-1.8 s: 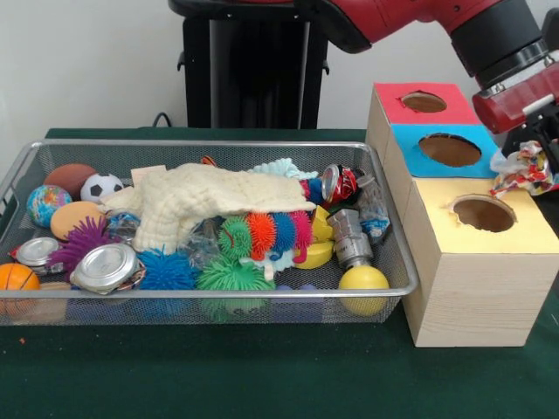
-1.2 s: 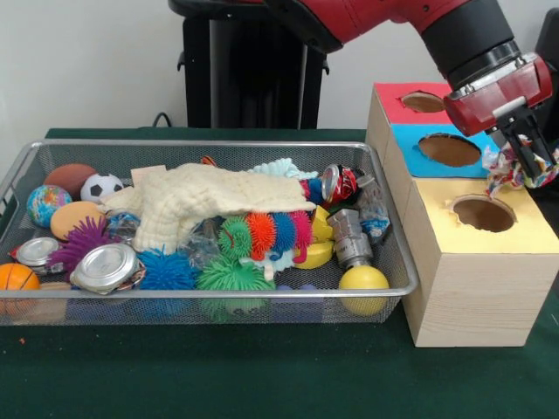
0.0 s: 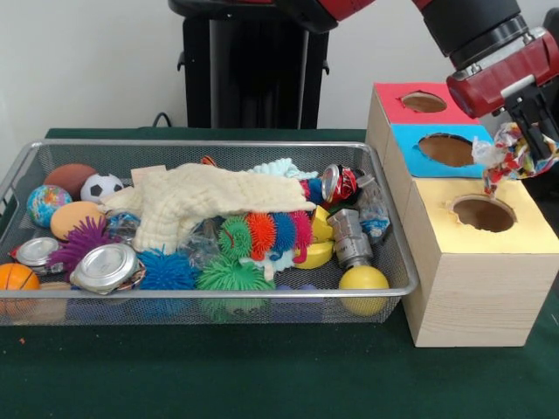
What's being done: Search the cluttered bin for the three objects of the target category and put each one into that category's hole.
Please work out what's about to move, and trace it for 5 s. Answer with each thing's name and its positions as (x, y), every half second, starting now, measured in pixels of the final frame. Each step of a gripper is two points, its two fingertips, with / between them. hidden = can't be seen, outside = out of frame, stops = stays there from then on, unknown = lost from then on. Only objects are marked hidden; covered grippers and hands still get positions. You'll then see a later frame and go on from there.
crumpled multicolored paper wrapper: (515, 155) (521, 161) (526, 164) (518, 180) (515, 188) (510, 192) (501, 195) (488, 197) (486, 197) (490, 197) (494, 196)
gripper: (548, 154)/(548, 154) outside outside (557, 178)/(557, 178) (553, 188)/(553, 188) (551, 195)/(551, 195) (528, 202)/(528, 202) (499, 208)/(499, 208) (499, 206)/(499, 206) (515, 204)/(515, 204) (530, 203)/(530, 203)

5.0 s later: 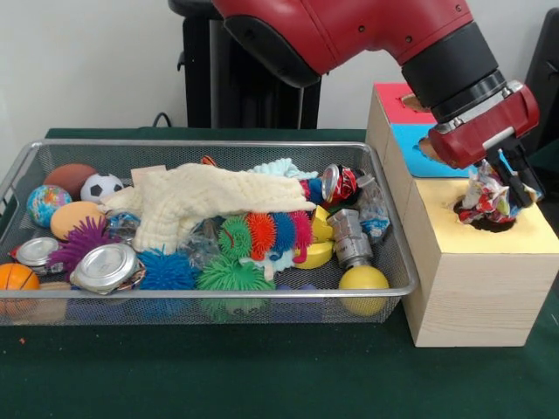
crumpled multicolored paper wrapper: (494, 196) (491, 203) (483, 205) (477, 207) (479, 208) (487, 209) stops
gripper: (529, 205)/(529, 205) (514, 219)/(514, 219) (489, 234)/(489, 234) (476, 237)/(476, 237) (489, 236)/(489, 236) (509, 233)/(509, 233) (514, 224)/(514, 224) (501, 229)/(501, 229) (507, 226)/(470, 237) (516, 223)/(478, 234) (539, 214)/(500, 226)

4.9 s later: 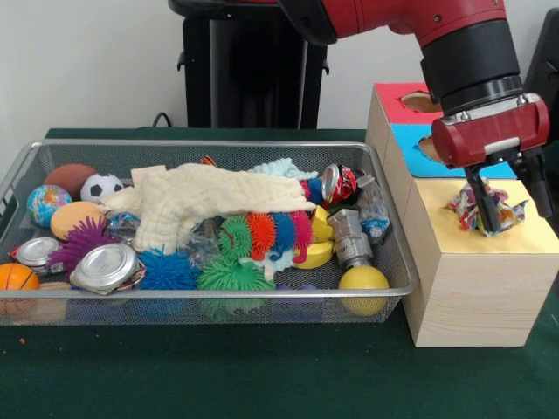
gripper: (535, 218)/(497, 229) (532, 203)/(491, 214) (512, 172)/(472, 181) (505, 144)/(467, 151) (490, 142)/(490, 142) (484, 141)/(484, 141) (475, 155)/(475, 155) (462, 182)/(462, 182) (460, 201)/(460, 201) (496, 204)/(496, 204) (502, 201)/(502, 201)

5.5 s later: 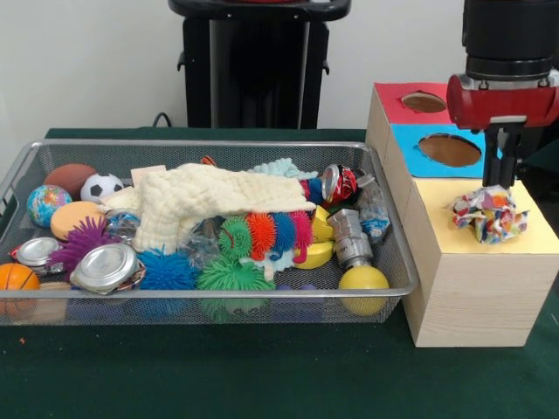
crumpled multicolored paper wrapper: (490, 213) (489, 206) (489, 206) (490, 206) (493, 202) (500, 192) (498, 197) (497, 198) (497, 198) (496, 196) (492, 193)
gripper: (494, 189)/(494, 189) (475, 186)/(475, 186) (441, 225)/(441, 225) (438, 245)/(438, 245) (450, 238)/(450, 238) (477, 203)/(477, 203) (488, 196)/(488, 196) (491, 197)/(491, 197) (497, 195)/(497, 195) (509, 193)/(509, 193) (497, 189)/(497, 189)

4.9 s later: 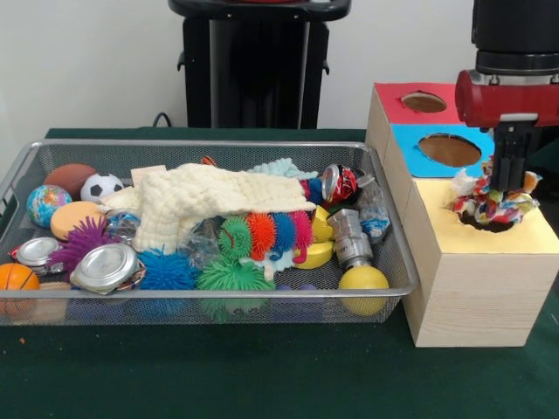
crumpled multicolored paper wrapper: (494, 194) (481, 188) (481, 199) (483, 204) (484, 204) (485, 191) (488, 183) (489, 196) stops
gripper: (503, 191)/(503, 191) (483, 187)/(483, 187) (459, 217)/(459, 217) (456, 234)/(456, 234) (457, 234)/(457, 234) (466, 213)/(466, 213) (471, 190)/(471, 190) (479, 185)/(479, 185) (495, 170)/(495, 170) (509, 154)/(509, 154) (485, 161)/(485, 161)

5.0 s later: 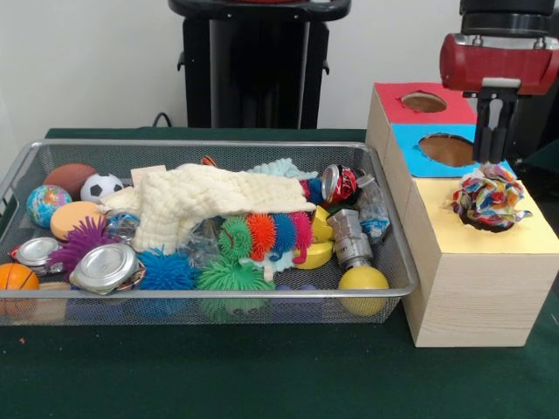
crumpled multicolored paper wrapper: (489, 196) (489, 198) (488, 203) (490, 207) (493, 208) (488, 216) hidden hidden hidden (479, 232) (479, 232)
gripper: (487, 160)/(487, 160) (466, 179)/(466, 179) (461, 200)/(461, 200) (469, 207)/(469, 207) (475, 206)/(475, 206) (462, 236)/(462, 236) (461, 268)/(461, 268) (469, 260)/(469, 260) (478, 202)/(478, 202) (478, 158)/(478, 158) (428, 121)/(428, 121)

